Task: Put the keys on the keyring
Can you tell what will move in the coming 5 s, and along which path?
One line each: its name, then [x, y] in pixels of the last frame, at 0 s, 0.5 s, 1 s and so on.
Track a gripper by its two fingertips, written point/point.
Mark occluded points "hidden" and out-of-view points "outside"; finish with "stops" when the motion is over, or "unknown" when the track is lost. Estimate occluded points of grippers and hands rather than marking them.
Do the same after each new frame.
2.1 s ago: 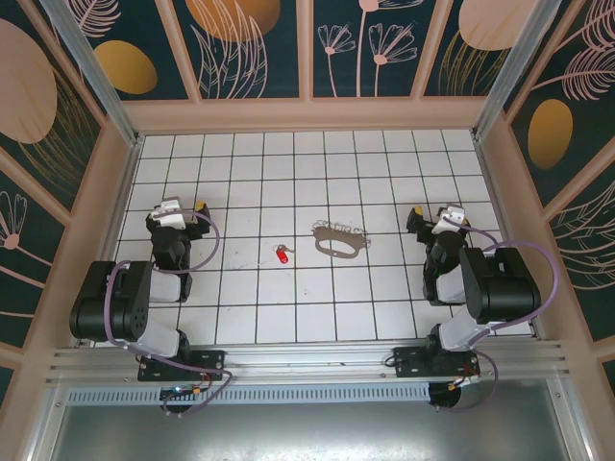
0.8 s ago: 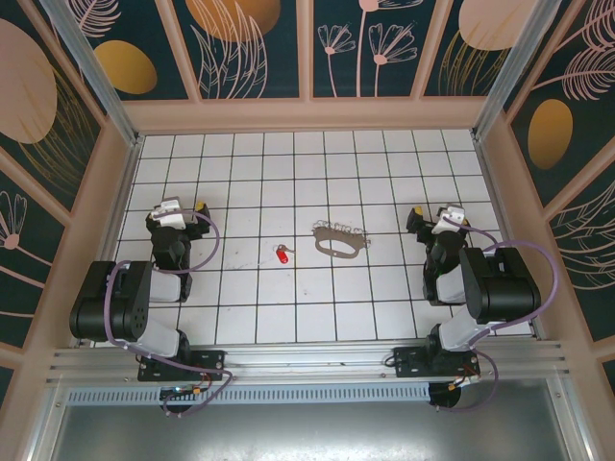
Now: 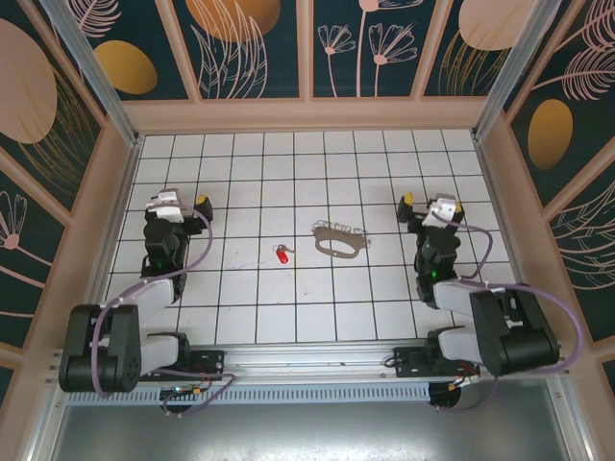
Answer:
metal keyring plate with rings: [340, 239] [340, 239] [340, 239] [340, 239] [340, 239] [340, 239] [341, 239] [342, 239] [343, 240] [344, 241] [328, 241]
robot's left gripper: [166, 200]/[200, 197] [207, 173]/[236, 172] [282, 199]/[307, 206] [306, 215]/[322, 222] [307, 224]/[316, 228] [309, 225]/[317, 229] [312, 227]/[317, 230] [313, 229]/[317, 231] [316, 231]/[316, 231] stops
robot's right gripper: [413, 194]/[449, 200] [379, 194]/[412, 196] [361, 224]/[389, 225] [373, 228]/[397, 231] [371, 230]/[391, 232] [369, 225]/[391, 227] [369, 223]/[391, 225] [371, 222]/[393, 225] [373, 221]/[396, 223] [374, 219]/[397, 221] [360, 220]/[374, 214]

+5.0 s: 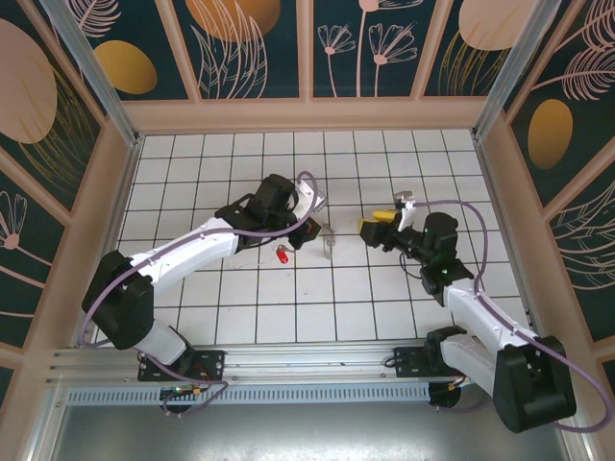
metal keyring plate with rings: [328, 241] [323, 250] [315, 255] [313, 261] [315, 266] [315, 268] [313, 269] [312, 268] [317, 268] [322, 273] [323, 275]
robot's left gripper: [320, 228]/[320, 228] [309, 227]/[309, 227] [306, 234]/[306, 234] [308, 244]/[308, 244] [308, 248]/[308, 248] [308, 251]/[308, 251] [308, 251]/[308, 251] [307, 251]/[307, 251] [291, 245]/[297, 260] [305, 244]/[308, 257] [311, 250]/[312, 261]
robot's right gripper: [360, 220]/[373, 214] [345, 240]/[350, 229] [319, 261]/[322, 249] [313, 252]/[315, 244] [315, 254]/[318, 243] [314, 254]/[316, 245] [311, 258]/[313, 246] [311, 252]/[311, 252] [322, 250]/[322, 250] [328, 258]/[328, 258] [330, 256]/[330, 256]

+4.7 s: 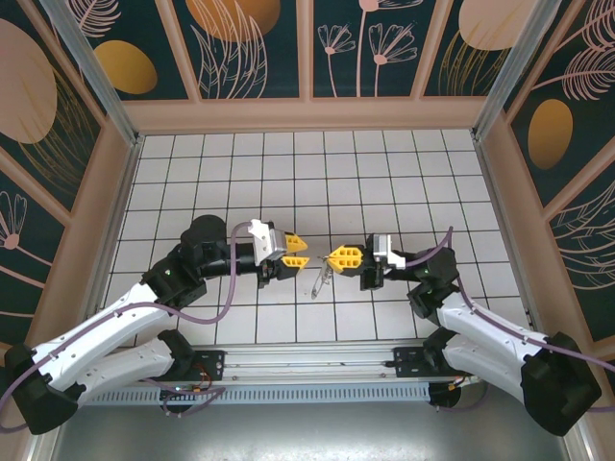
metal keyring plate with rings: [323, 275] [324, 275] [325, 274] [329, 277] [326, 274] [313, 261] [311, 260] [314, 268] [315, 272] [315, 269] [317, 267]
robot's left gripper: [307, 248]/[309, 259] [315, 252]/[316, 263] [319, 252]/[319, 261] [322, 254]/[322, 259] [321, 252]/[321, 252] [305, 234]/[305, 234] [309, 249]/[309, 249] [311, 255]/[311, 255] [313, 256]/[313, 256] [303, 249]/[306, 263] [310, 246]/[313, 256]
robot's right gripper: [330, 258]/[330, 258] [329, 256]/[329, 256] [328, 255]/[328, 255] [328, 255]/[328, 255] [328, 258]/[330, 242] [320, 251]/[325, 236] [319, 255]/[322, 243] [318, 256]/[320, 247] [317, 256]/[317, 255] [320, 253]/[320, 253] [323, 257]/[323, 257]

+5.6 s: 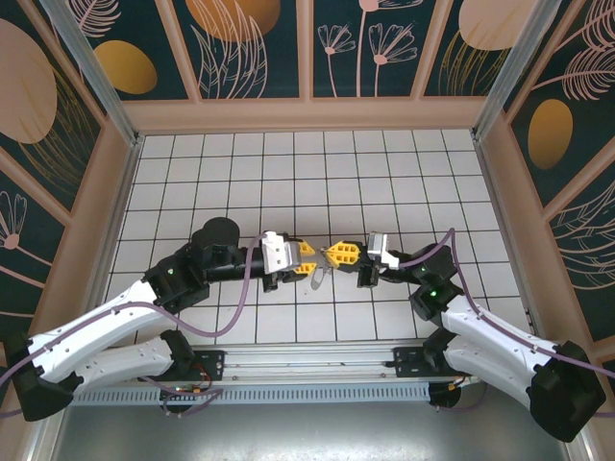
metal keyring plate with rings: [320, 268] [319, 271] [318, 274] [318, 275] [310, 262] [292, 245] [267, 241] [242, 242] [231, 241] [230, 239] [234, 234]
robot's left gripper: [315, 254]/[316, 264] [317, 253]/[319, 264] [321, 256]/[322, 262] [322, 258]/[322, 258] [309, 241]/[309, 241] [289, 233]/[289, 233] [247, 213]/[247, 213] [225, 216]/[225, 216] [221, 222]/[221, 222] stops
robot's right gripper: [328, 252]/[328, 252] [327, 258]/[327, 258] [326, 259]/[326, 259] [326, 258]/[326, 258] [329, 254]/[334, 237] [331, 222]/[340, 213] [308, 239]/[316, 232] [282, 243]/[286, 236] [271, 250]/[273, 245] [272, 251]/[272, 249] [274, 252]/[274, 252]

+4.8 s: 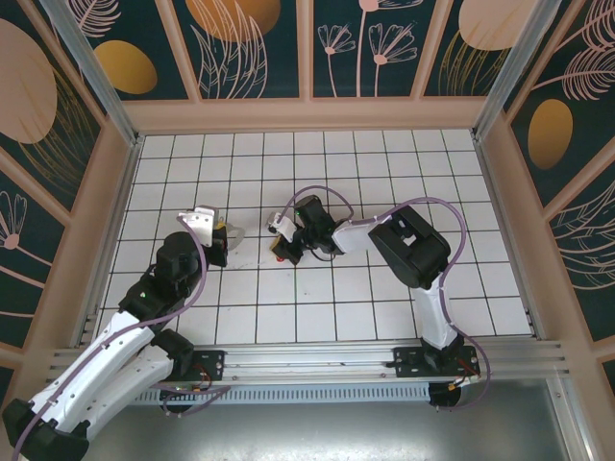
metal keyring plate with rings: [229, 237] [243, 229] [243, 241] [251, 245] [259, 241] [258, 243] [252, 247] [248, 247] [261, 246] [271, 247] [285, 249]
key with red tag: [282, 253] [299, 264] [308, 268] [309, 269] [309, 269] [308, 270] [306, 271] [306, 272] [307, 268] [309, 255] [311, 250]
robot's left gripper: [220, 223]/[220, 223] [221, 223]/[221, 223] [235, 229]/[235, 229] [240, 232]/[240, 232] [240, 233]/[240, 233] [240, 232]/[240, 232] [241, 232]/[241, 232] [241, 232]/[241, 232] [241, 232]/[241, 232] [256, 231]/[256, 231] [277, 230]/[277, 230]
robot's right gripper: [272, 250]/[272, 250] [290, 260]/[290, 260] [305, 261]/[309, 256] [298, 257]/[301, 252] [301, 259]/[303, 255] [303, 263]/[305, 260] [303, 263]/[304, 262] [304, 267]/[306, 265] [306, 265]/[306, 265] [309, 254]/[309, 254] [316, 243]/[316, 243]

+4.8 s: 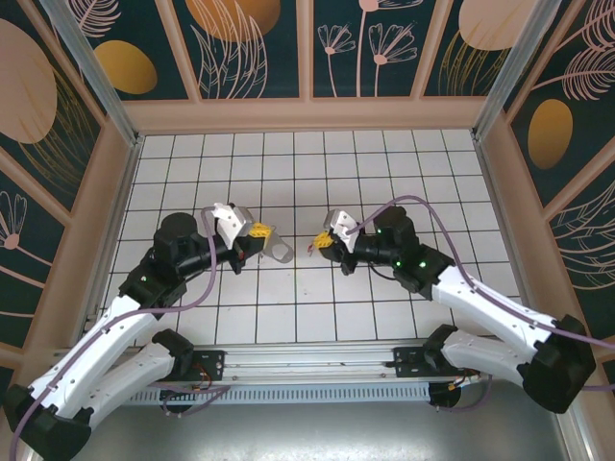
metal keyring plate with rings: [276, 246] [290, 253] [291, 255] [290, 256] [291, 257] [292, 257] [290, 256] stops
key with red tag: [311, 248] [307, 251] [297, 249] [290, 245] [288, 242] [288, 242] [287, 242] [288, 240] [288, 238] stops
robot's left gripper: [270, 230]/[270, 230] [284, 235]/[284, 235] [288, 240]/[288, 240] [286, 241]/[286, 241] [285, 240]/[285, 240] [284, 239]/[284, 239] stops
robot's right gripper: [315, 243]/[315, 243] [312, 248]/[312, 248] [298, 244]/[298, 244] [294, 239]/[294, 239] [291, 237]/[291, 237] [291, 238]/[291, 238] [290, 238]/[290, 238] [292, 235]/[292, 235] [292, 231]/[292, 231] stops

